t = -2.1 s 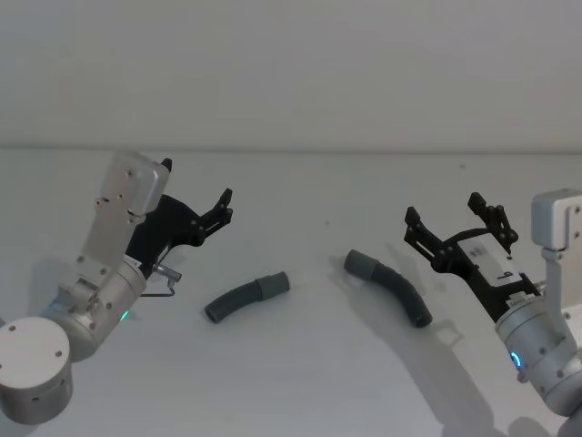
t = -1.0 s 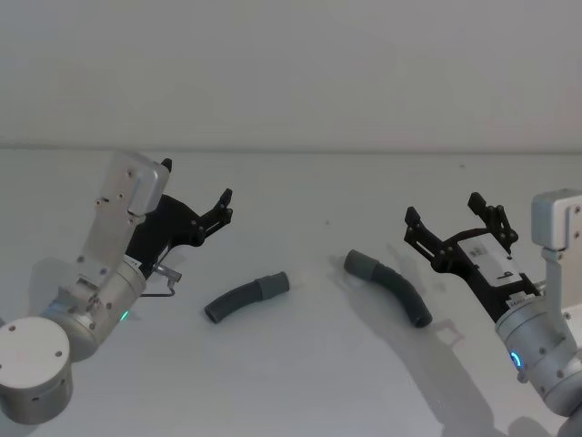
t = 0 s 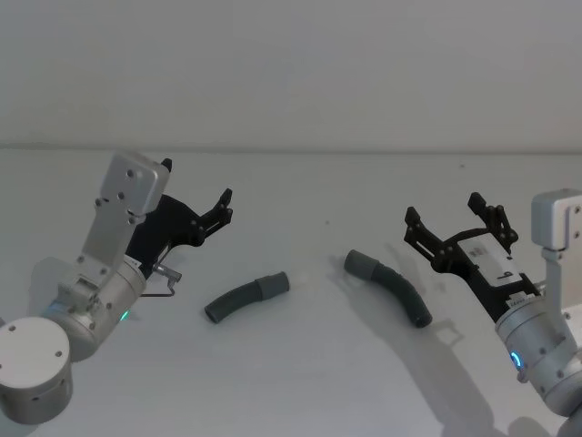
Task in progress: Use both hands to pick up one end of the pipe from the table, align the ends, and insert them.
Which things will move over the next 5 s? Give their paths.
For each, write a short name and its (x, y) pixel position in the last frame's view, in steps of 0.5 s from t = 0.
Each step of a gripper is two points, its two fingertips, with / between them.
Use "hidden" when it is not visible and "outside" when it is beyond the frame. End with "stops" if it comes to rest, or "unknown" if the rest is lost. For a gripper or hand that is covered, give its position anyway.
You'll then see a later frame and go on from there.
robot's left gripper: (170, 160)/(228, 192) (176, 155)/(233, 188) (203, 169)/(254, 205) (218, 198)/(265, 235) (229, 219)/(274, 255) (242, 235)/(283, 273) (240, 240)/(278, 280) (238, 251)/(274, 293) (233, 264)/(268, 307) (231, 269)/(265, 313) (229, 269)/(264, 312)
robot's right gripper: (410, 212)/(471, 197) (403, 211)/(462, 194) (382, 226)/(434, 204) (388, 246)/(436, 226) (390, 257)/(435, 241) (389, 257)/(433, 238) (381, 264)/(422, 239) (377, 273)/(417, 248) (374, 279)/(414, 254) (373, 286)/(412, 261) (370, 293)/(409, 266)

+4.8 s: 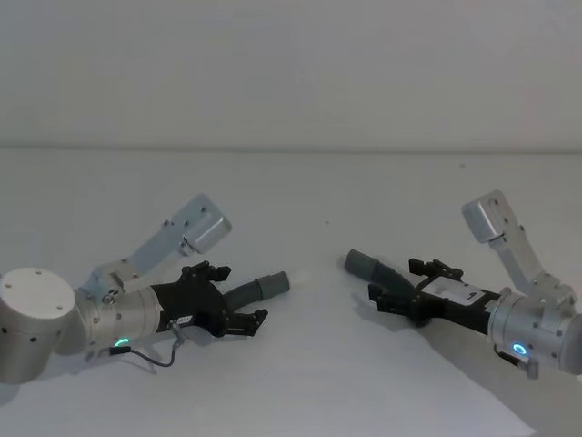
gray hose with white connector: (255, 294) (255, 294) (255, 294) (254, 293) (257, 287) (261, 271) (256, 265) (253, 264) stops
gray hose with wide socket: (389, 284) (389, 284) (386, 287) (385, 288) (387, 281) (405, 258) (411, 259) (389, 279) (376, 283) (375, 279) (370, 274)
robot's left gripper: (230, 270)/(264, 313) (232, 271)/(262, 308) (239, 280)/(253, 297) (240, 281)/(251, 295) (242, 278)/(253, 292) (249, 257)/(258, 273) (242, 252)/(249, 269) (239, 251)/(245, 269) stops
robot's right gripper: (371, 291)/(409, 265) (372, 292)/(404, 269) (381, 287)/(395, 277) (384, 286)/(394, 278) (384, 282)/(395, 275) (405, 254)/(415, 246) (417, 260)/(426, 249) (392, 282)/(399, 269) (379, 283)/(384, 269) (376, 281)/(382, 267) (368, 276)/(373, 262)

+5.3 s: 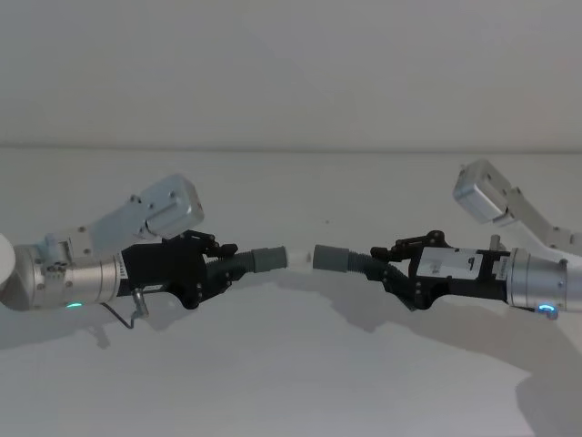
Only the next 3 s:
gray hose with wide socket: (366, 270) (362, 267) (360, 267) (362, 266) (360, 265) (356, 263) (354, 263)
robot's right gripper: (367, 270)/(372, 256) (363, 267)/(368, 253) (360, 267)/(365, 253) (363, 266)/(368, 253) (360, 265)/(365, 252) (355, 264)/(360, 251) (354, 264)/(359, 250)

